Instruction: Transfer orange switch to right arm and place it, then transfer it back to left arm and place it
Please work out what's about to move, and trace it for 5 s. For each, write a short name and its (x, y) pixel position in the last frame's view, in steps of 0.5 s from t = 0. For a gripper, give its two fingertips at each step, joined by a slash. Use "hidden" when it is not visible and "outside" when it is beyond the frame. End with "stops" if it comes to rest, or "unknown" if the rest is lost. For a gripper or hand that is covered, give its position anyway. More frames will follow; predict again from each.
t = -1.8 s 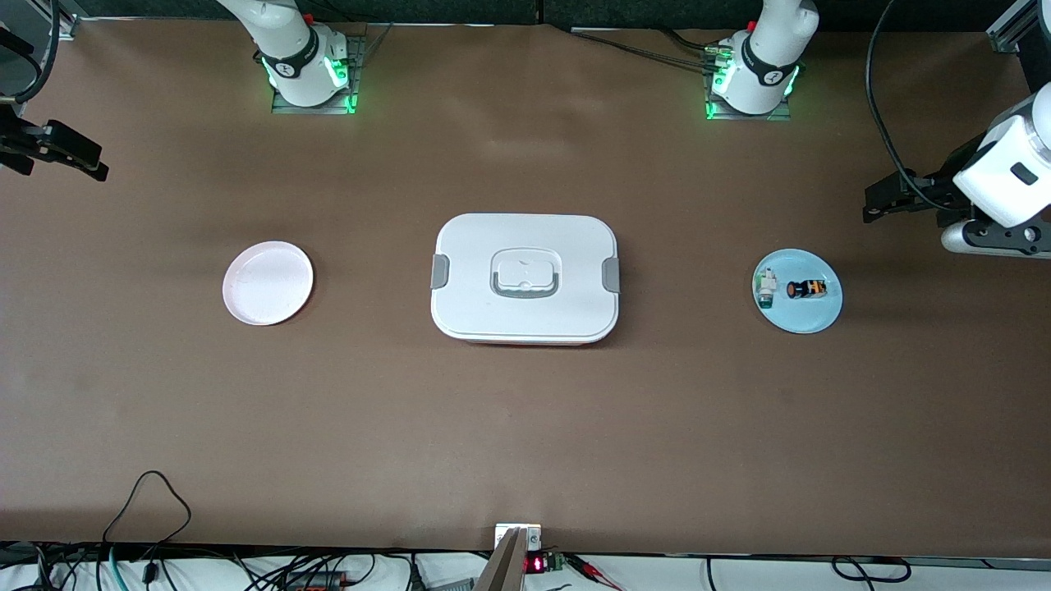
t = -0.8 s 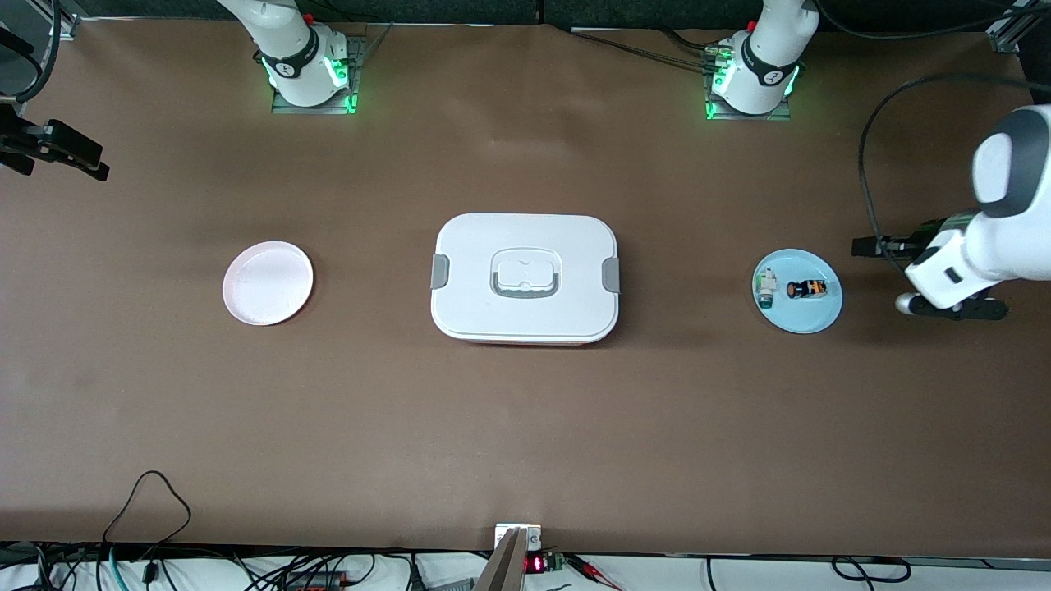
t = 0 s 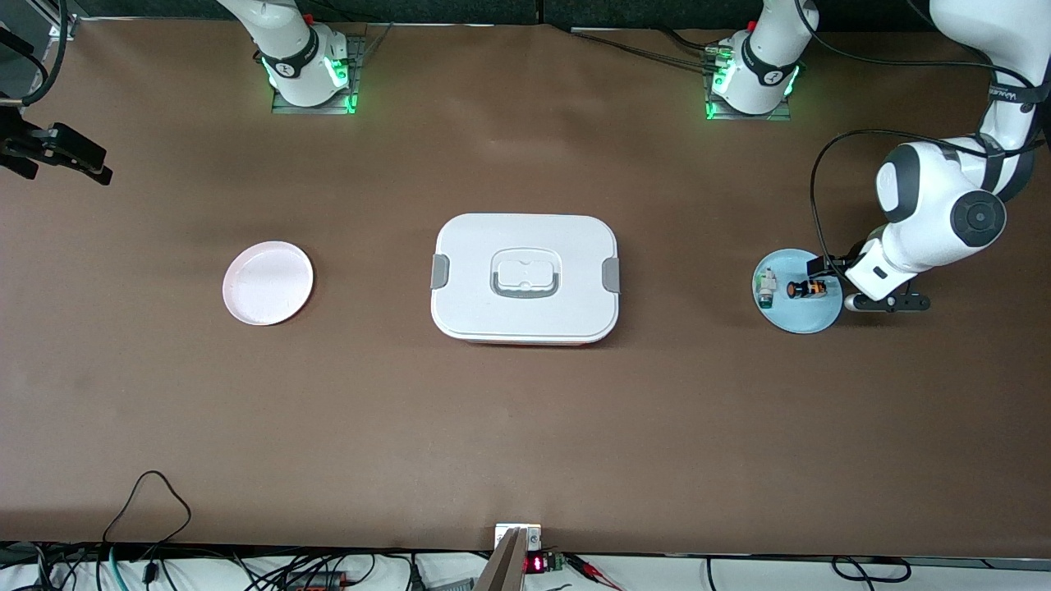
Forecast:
orange and black switch: (806, 289) (806, 289) (806, 289) (806, 289) (805, 288) (797, 280) (774, 254) (696, 216) (600, 174) (518, 141) (509, 158)
robot's left gripper: (812, 275)/(856, 275) (803, 284)/(845, 283) (782, 287)/(822, 286) (780, 288)/(819, 288) (784, 291)/(814, 291) (788, 289)/(818, 292) (769, 259)/(802, 259) (682, 199)/(716, 186) (596, 147)/(625, 117) (503, 168)/(521, 122) (498, 187)/(512, 137)
robot's right gripper: (37, 173)/(106, 179) (46, 159)/(114, 164) (53, 150)/(120, 155) (51, 151)/(118, 156) (52, 149)/(119, 155) (62, 157)/(126, 162) (99, 187)/(155, 187) (171, 193)/(206, 177) (239, 212)/(249, 194) (293, 220)/(287, 196) (355, 233)/(335, 203)

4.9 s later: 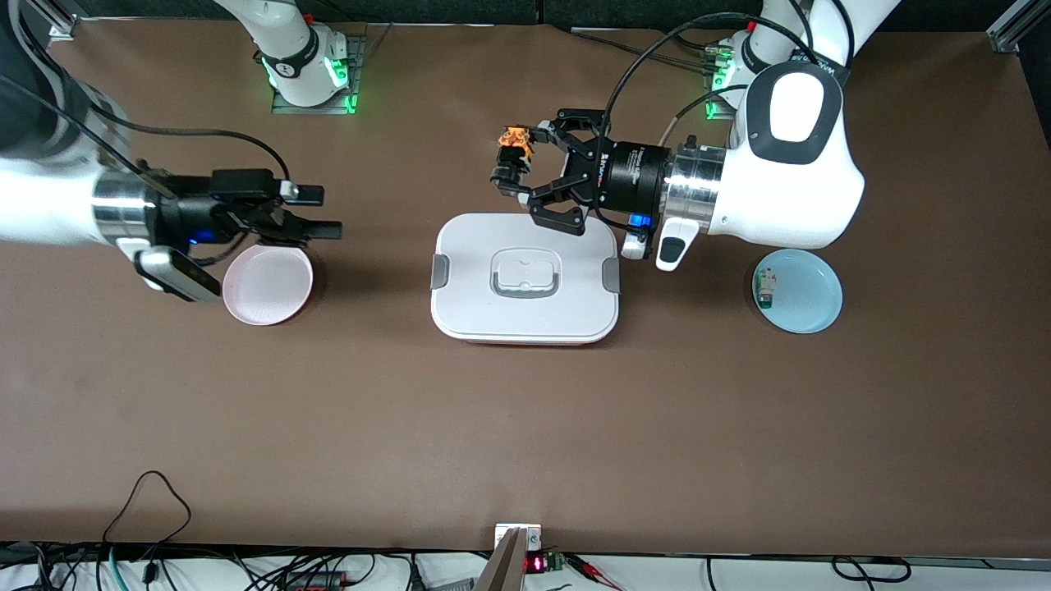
orange and black switch: (512, 156) (497, 165) (496, 170) (496, 171) (497, 171) (498, 171) (498, 171) (498, 171) (498, 173) (497, 176) (480, 189)
robot's left gripper: (500, 184)/(515, 134) (486, 191)/(499, 139) (486, 198)/(498, 146) (486, 198)/(498, 146) (486, 199)/(498, 147) (486, 199)/(498, 147) (487, 199)/(498, 147) (486, 199)/(498, 147) (490, 208)/(505, 142) (491, 209)/(507, 141) (497, 207)/(515, 143)
robot's right gripper: (341, 228)/(325, 197) (411, 223)/(384, 194) (473, 209)/(455, 182) (494, 200)/(480, 172) (505, 187)/(493, 159) (509, 182)/(501, 159) (510, 177)/(506, 163) (510, 178)/(505, 163) (511, 180)/(506, 164) (510, 181)/(505, 164) (494, 195)/(491, 179)

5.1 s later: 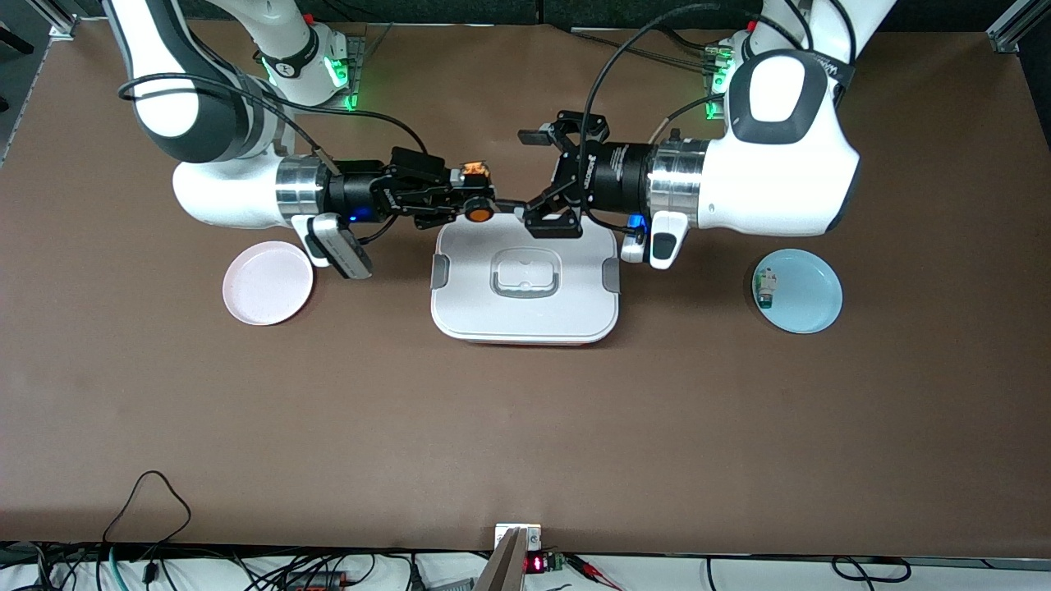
orange and black switch: (476, 192) (462, 201) (396, 234) (313, 269) (254, 274) (251, 281) (258, 279) (264, 276) stops
robot's left gripper: (498, 201)/(519, 139) (516, 156)/(559, 129) (568, 140)/(623, 143) (605, 147)/(664, 152) (669, 158)/(731, 156) (755, 181)/(817, 173) (828, 198)/(891, 190) (859, 201)/(921, 190) (863, 208)/(925, 205) (862, 210)/(927, 209) (878, 214)/(944, 215)
robot's right gripper: (488, 199)/(485, 184) (475, 207)/(474, 192) (397, 245)/(402, 230) (305, 276)/(316, 262) (240, 281)/(249, 265) (242, 291)/(246, 274) (248, 289)/(250, 273) (257, 285)/(259, 270) (269, 288)/(270, 273) (267, 295)/(269, 269) (244, 314)/(258, 272)

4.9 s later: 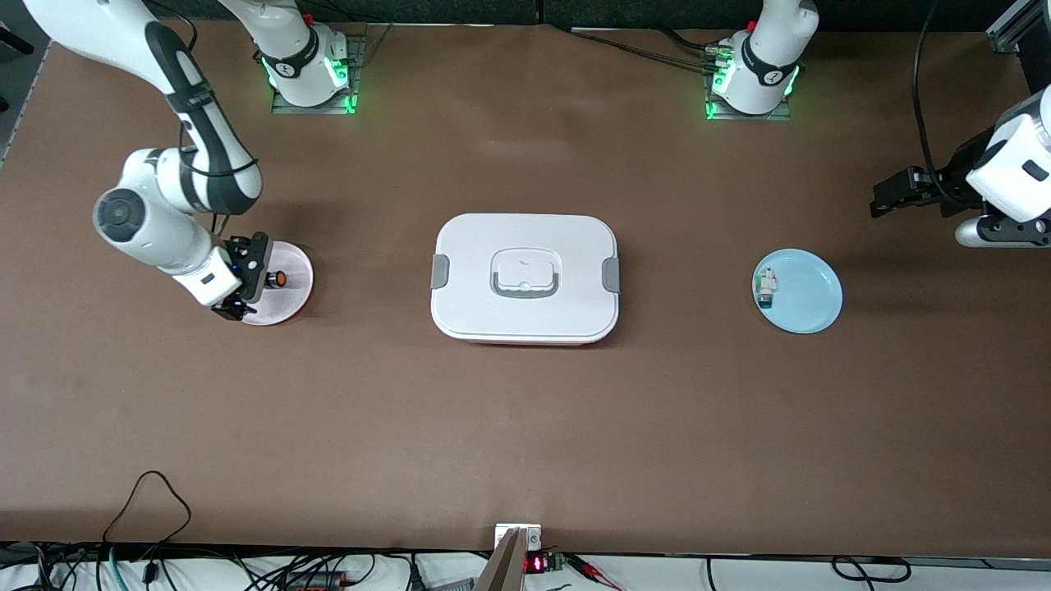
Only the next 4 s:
robot's left gripper: (874, 212)/(939, 212) (894, 221)/(960, 223) (893, 221)/(959, 224) (892, 221)/(958, 224) (871, 210)/(937, 212) (875, 214)/(941, 217) (873, 216)/(939, 218) (873, 217)/(940, 219) (873, 226)/(940, 228)
robot's right gripper: (249, 311)/(260, 269) (221, 311)/(252, 271) (200, 274)/(249, 256) (124, 218)/(183, 216) (34, 205)/(98, 212) (53, 200)/(116, 206) (52, 195)/(114, 201) (54, 192)/(117, 197) (62, 190)/(124, 198)

